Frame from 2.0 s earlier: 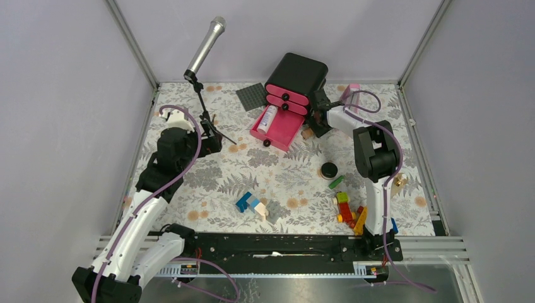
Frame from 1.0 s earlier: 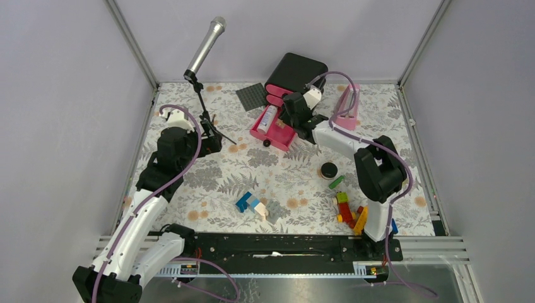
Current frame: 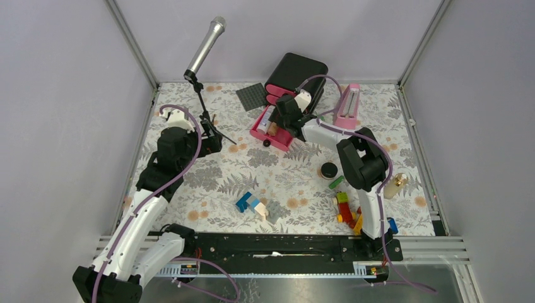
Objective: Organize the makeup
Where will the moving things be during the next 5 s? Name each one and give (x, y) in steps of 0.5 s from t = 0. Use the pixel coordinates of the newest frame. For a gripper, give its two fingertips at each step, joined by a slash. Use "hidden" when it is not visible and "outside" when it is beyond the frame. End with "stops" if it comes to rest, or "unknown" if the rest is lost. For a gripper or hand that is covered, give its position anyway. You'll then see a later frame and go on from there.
round black compact: (329, 170) (329, 170) (329, 170) (329, 170) (321, 163) (294, 132) (284, 129) (284, 130) stops
robot's right gripper: (273, 116)/(286, 123) (288, 118)/(306, 124) (322, 155)/(343, 162) (318, 169)/(340, 174) (320, 168)/(335, 171) (281, 122)/(296, 123) (276, 129)/(291, 127) (278, 130)/(292, 127) (275, 129)/(295, 125) (282, 120)/(304, 117) (321, 134)/(345, 138)

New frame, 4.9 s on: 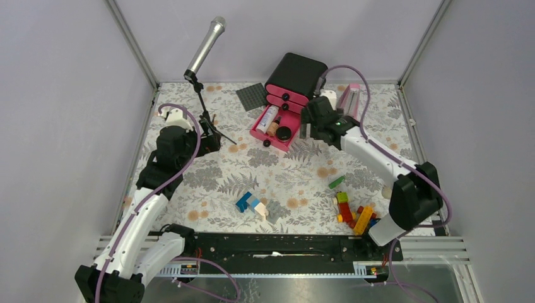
robot's left gripper: (195, 141)/(219, 135) (197, 142)/(221, 136) (206, 148)/(227, 141) (224, 156)/(246, 152) (228, 147)/(250, 144) (236, 140)/(258, 139) (240, 145)/(262, 145) (246, 149)/(267, 151) stops
robot's right gripper: (307, 131)/(331, 132) (334, 137)/(357, 145) (334, 141)/(357, 146) (334, 145)/(357, 149) (337, 136)/(361, 141) (351, 133)/(376, 140) (389, 150)/(413, 163) (402, 154)/(423, 172) (397, 164)/(417, 182) (390, 170)/(409, 188) (392, 174)/(404, 185)

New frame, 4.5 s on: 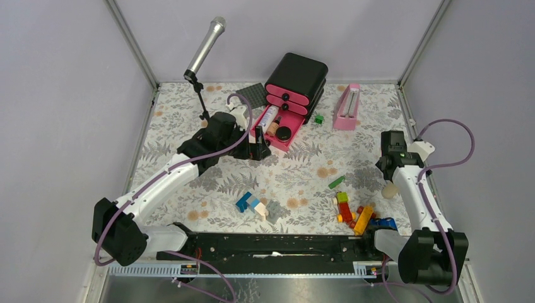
cream bottle with gold cap: (395, 186) (395, 179) (395, 173) (370, 161) (322, 144) (297, 137) (293, 141) (290, 144) (288, 147) (286, 149) (282, 148)
robot's left gripper: (250, 150)/(270, 152) (250, 150)/(270, 153) (249, 150)/(270, 152) (232, 143)/(255, 149) (246, 135)/(265, 150) (276, 145)/(291, 165) (279, 145)/(289, 161) (281, 151)/(289, 164) (279, 155)/(286, 164) (277, 157)/(283, 166) (273, 163)/(280, 171)
robot's right gripper: (390, 170)/(410, 188) (392, 174)/(404, 185) (395, 173)/(405, 182) (384, 133)/(395, 141) (309, 125)/(320, 128) (290, 129)/(299, 131) (284, 134)/(293, 135) (281, 137)/(289, 139) (280, 140)/(288, 141) (278, 142)/(285, 143) (275, 146)/(281, 149)

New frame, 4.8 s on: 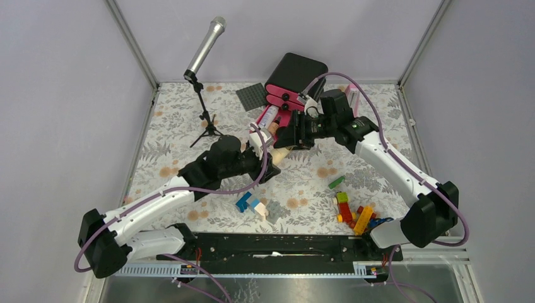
cream bottle with gold cap: (283, 152) (281, 140) (280, 128) (271, 125) (262, 122) (264, 124) (267, 126) (269, 129) (271, 132) (258, 130) (242, 126)
robot's left gripper: (274, 161)/(281, 170) (272, 162)/(279, 170) (267, 141)/(276, 145) (265, 126)/(274, 128) (257, 128)/(266, 131) (261, 132)/(269, 135) (261, 133)/(270, 135) (261, 138)/(271, 140) (267, 141)/(276, 143) (264, 125)/(274, 126) (239, 133)/(249, 135)
robot's right gripper: (275, 145)/(282, 147) (275, 144)/(283, 148) (319, 117)/(341, 122) (334, 128)/(360, 131) (337, 127)/(364, 131) (338, 128)/(364, 132) (339, 129)/(365, 132) (339, 130)/(365, 133) (339, 130)/(365, 133) (321, 133)/(339, 134) (292, 131)/(300, 131)

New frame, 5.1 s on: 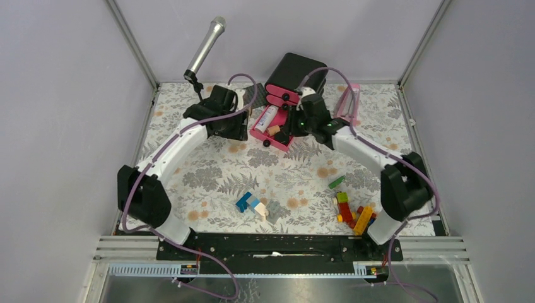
small tan foundation bottle: (278, 129) hidden hidden hidden hidden hidden hidden (293, 126) stops
cream bottle with gold cap: (242, 123) (239, 121) (237, 120) (237, 119) (237, 119) (242, 121) (253, 125) (263, 126) (266, 125) (269, 125) (273, 125)
robot's left gripper: (236, 136)/(246, 138) (232, 138)/(242, 140) (230, 137)/(240, 139) (230, 137)/(240, 138) (231, 137)/(241, 138) (235, 139)/(244, 140) (250, 134)/(259, 136) (258, 136)/(266, 139) (261, 132)/(269, 135) (261, 132)/(270, 135) (260, 129)/(274, 134)
robot's right gripper: (283, 129)/(290, 129) (268, 127)/(270, 127) (265, 129)/(265, 129) (267, 129)/(267, 129) (278, 127)/(278, 127) (283, 128)/(283, 128) (287, 117)/(287, 117) (333, 117)/(335, 117) (347, 127)/(349, 127) stops

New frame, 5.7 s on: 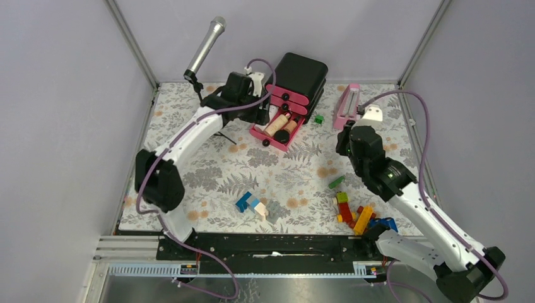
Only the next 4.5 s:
small tan foundation bottle: (292, 126) (292, 126) (292, 126) (292, 125) (293, 123) (293, 122) (294, 117) (296, 113) stops
round black compact: (282, 136) (282, 136) (282, 136) (282, 135) (283, 134) (283, 133) (285, 128) (288, 124) (289, 122) (290, 120)
cream bottle with gold cap: (278, 125) (278, 125) (278, 125) (278, 124) (278, 122) (278, 121) (280, 116) (283, 113) stops
pink drawer with black knob: (277, 127) (277, 127) (277, 127) (277, 127) (278, 125) (278, 125) (280, 120) (283, 116) stops
robot's left gripper: (252, 116)/(268, 120) (248, 145)/(264, 146) (256, 142)/(268, 145) (259, 139)/(270, 142) (264, 139)/(270, 141) (264, 138)/(270, 140) (268, 133)/(274, 134) (272, 128)/(278, 129) (273, 127)/(279, 129) (274, 123)/(279, 125)
robot's right gripper: (339, 134)/(342, 134) (326, 143)/(330, 143) (326, 145)/(331, 145) (327, 144)/(331, 144) (327, 144)/(332, 144) (327, 145)/(331, 145) (327, 145)/(331, 145) (327, 147)/(332, 147) (328, 150)/(332, 150) (327, 152)/(331, 152)

